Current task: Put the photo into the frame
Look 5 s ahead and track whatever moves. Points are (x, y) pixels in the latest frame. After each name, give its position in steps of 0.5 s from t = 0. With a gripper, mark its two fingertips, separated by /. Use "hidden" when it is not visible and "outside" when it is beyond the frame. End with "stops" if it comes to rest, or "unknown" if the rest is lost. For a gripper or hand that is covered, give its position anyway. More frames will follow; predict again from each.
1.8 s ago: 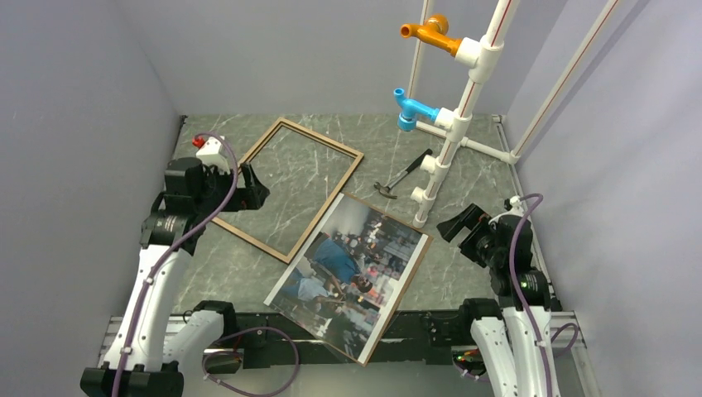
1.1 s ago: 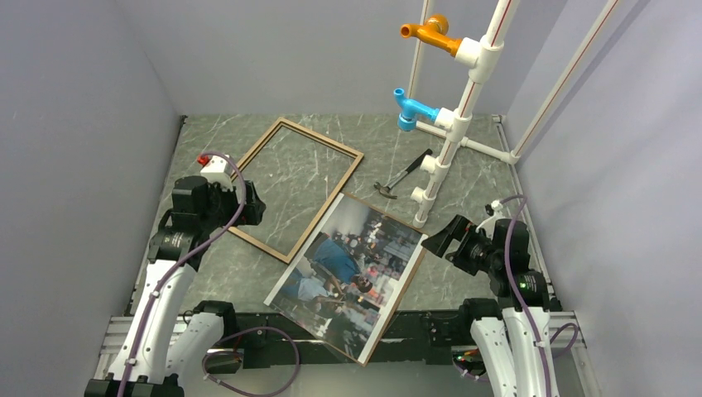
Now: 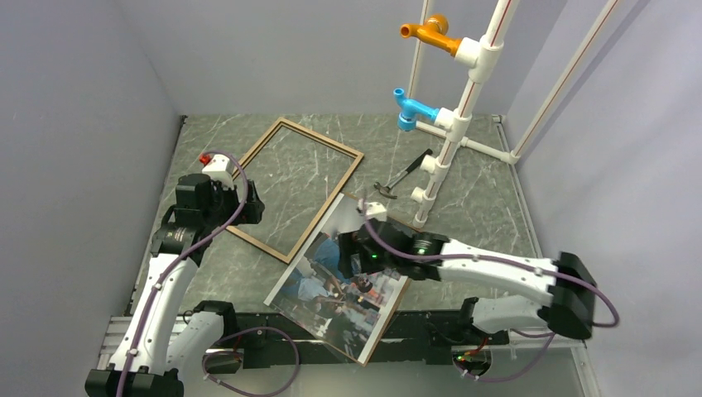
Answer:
wooden picture frame: (285, 188) (285, 188) (285, 188) (281, 187) (268, 187) (262, 186) (267, 179) (273, 173) (275, 174) (273, 178) (272, 180)
robot's left gripper: (231, 205)/(262, 205) (220, 205)/(253, 203) stops
robot's right gripper: (339, 265)/(369, 257) (290, 250)/(322, 241) (303, 231)/(328, 229) (299, 231)/(311, 230) (299, 225)/(307, 223) (298, 218)/(304, 215) (312, 198)/(317, 197) (325, 188)/(329, 188) (321, 197)/(325, 197) (318, 202)/(326, 202) (302, 191)/(334, 189)

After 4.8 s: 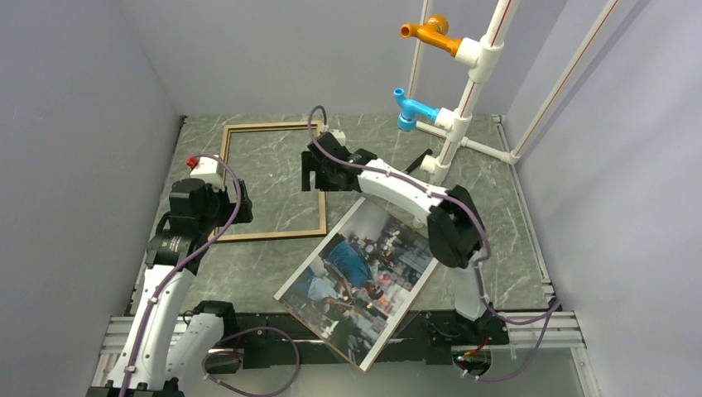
robot's left gripper: (215, 204)/(249, 202) (227, 203)/(259, 203) (278, 228)/(306, 233) (301, 253)/(327, 257) (296, 254)/(324, 257) (300, 251)/(327, 253) (310, 254)/(336, 256) (308, 246)/(333, 250) (297, 252)/(324, 255) (298, 258)/(326, 260) (305, 255)/(331, 257)
robot's right gripper: (305, 188)/(334, 188) (338, 236)/(370, 233) (390, 259)/(422, 267) (404, 270)/(432, 285) (411, 281)/(437, 299) (412, 275)/(437, 293) (411, 261)/(432, 280) (408, 261)/(428, 280) (404, 257)/(422, 275) (406, 248)/(417, 262) (403, 244)/(412, 254)

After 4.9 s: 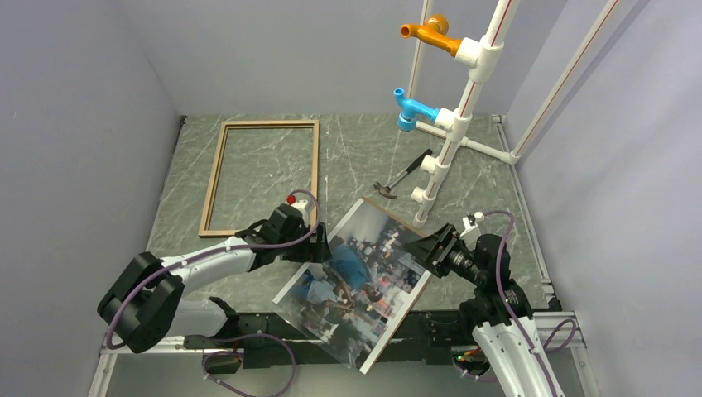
clear plastic sheet: (352, 280) (352, 280) (353, 280) (356, 279) (363, 275) (373, 271) (376, 268) (376, 268) (375, 269) (372, 269) (368, 269)
robot's left gripper: (305, 255)/(331, 257) (308, 254)/(333, 255) (309, 249)/(333, 252) (292, 225)/(319, 230) (281, 225)/(310, 228) (285, 213)/(308, 217) (299, 213)/(312, 225) (296, 209)/(310, 224) (299, 217)/(306, 235) (282, 219)/(296, 243) (282, 223)/(295, 245)
robot's right gripper: (404, 245)/(412, 255) (401, 244)/(407, 251) (406, 253)/(406, 253) (412, 248)/(412, 248) (405, 238)/(405, 238) (405, 229)/(405, 229) (405, 227)/(406, 227) (406, 226)/(406, 226) (408, 226)/(408, 226) (407, 223)/(407, 223) (406, 220)/(406, 220)

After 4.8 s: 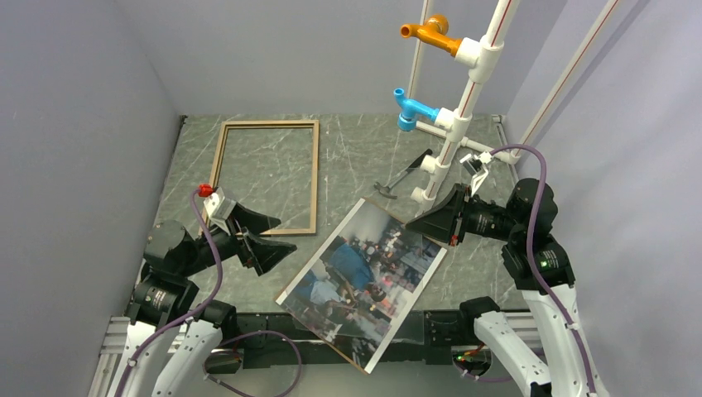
clear plastic sheet: (370, 269) (364, 269) (360, 269) (358, 267) (355, 265) (350, 264) (344, 265) (344, 260) (342, 253) (341, 247) (334, 242)
robot's left gripper: (281, 221)/(296, 244) (289, 233)/(295, 251) (289, 238)/(293, 253) (289, 244)/(290, 248) (288, 245)/(288, 245) (286, 236)/(286, 236) (277, 243)/(277, 243) (276, 234)/(276, 234) (277, 219)/(277, 219) (278, 210)/(278, 210) (271, 205)/(271, 205)
robot's right gripper: (406, 222)/(406, 222) (405, 216)/(406, 216) (404, 217)/(404, 217) (404, 218)/(404, 218) (400, 222)/(405, 216) (400, 232)/(407, 217) (400, 238)/(408, 215) (407, 251)/(403, 216) (408, 257)/(400, 230) (403, 256)/(394, 236) (388, 252)/(383, 239)

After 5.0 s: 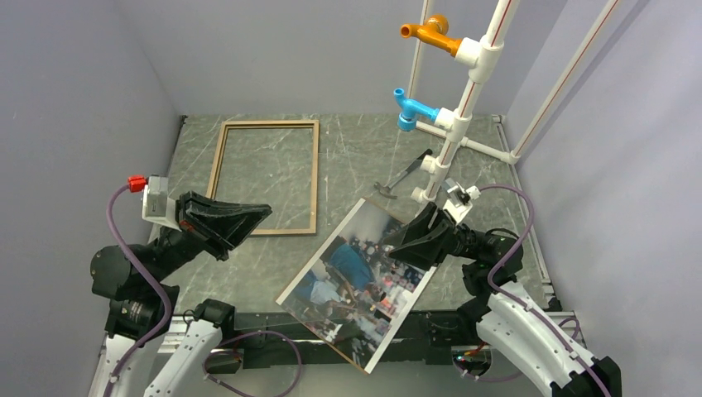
wooden picture frame: (264, 178) (264, 178) (264, 178) (264, 178) (264, 178) (264, 178) (265, 178) (281, 175) (284, 174) (281, 175) (277, 177)
clear plastic sheet: (333, 241) (331, 241) (329, 241) (338, 241) (354, 243) (374, 248) (388, 256) stops
robot's left gripper: (269, 204)/(269, 204) (269, 198)/(269, 198) (262, 189)/(273, 205) (226, 194)/(255, 193) (230, 214)/(264, 206) (272, 221)/(300, 216) (309, 216)/(326, 215) (329, 216)/(330, 216) (330, 216)/(331, 216) (328, 216)/(329, 216) (323, 219)/(324, 219)
robot's right gripper: (387, 251)/(382, 239) (380, 249)/(377, 244) (376, 245)/(376, 245) (373, 221)/(373, 221) (383, 212)/(384, 212) (397, 208)/(397, 208) (411, 217)/(411, 217) (413, 219)/(414, 219) (413, 222)/(413, 222) stops

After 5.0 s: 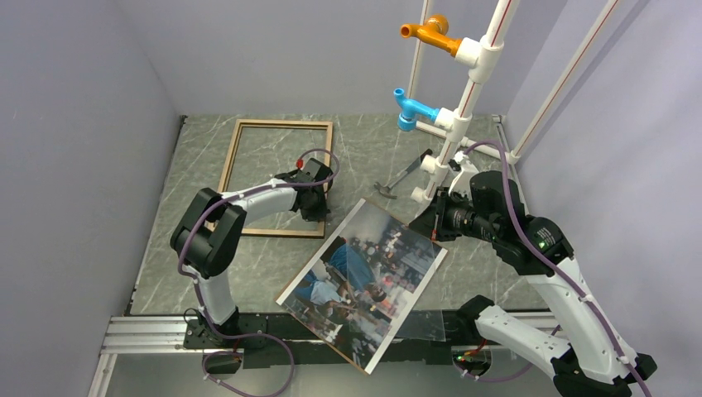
clear plastic sheet: (385, 259) (385, 259) (385, 259) (366, 248) (343, 236) (316, 217) (293, 194) (284, 183) (282, 171) stops
robot's left gripper: (323, 219)/(324, 219) (329, 214)/(330, 214) (327, 217)/(350, 208) (284, 192)/(307, 178) (243, 183)/(271, 171) (195, 187)/(231, 176) (176, 202)/(215, 190) (183, 208)/(221, 197) (188, 213)/(224, 203) (192, 214)/(226, 203) (202, 201)/(225, 187)
robot's right gripper: (411, 225)/(411, 225) (412, 225)/(412, 225) (410, 225)/(410, 225) (393, 217)/(393, 217) (365, 210)/(365, 210) (332, 186)/(332, 186) (307, 163)/(307, 163) (296, 156)/(296, 156) (289, 123)/(289, 123) (284, 111)/(284, 111) (291, 114)/(291, 114)

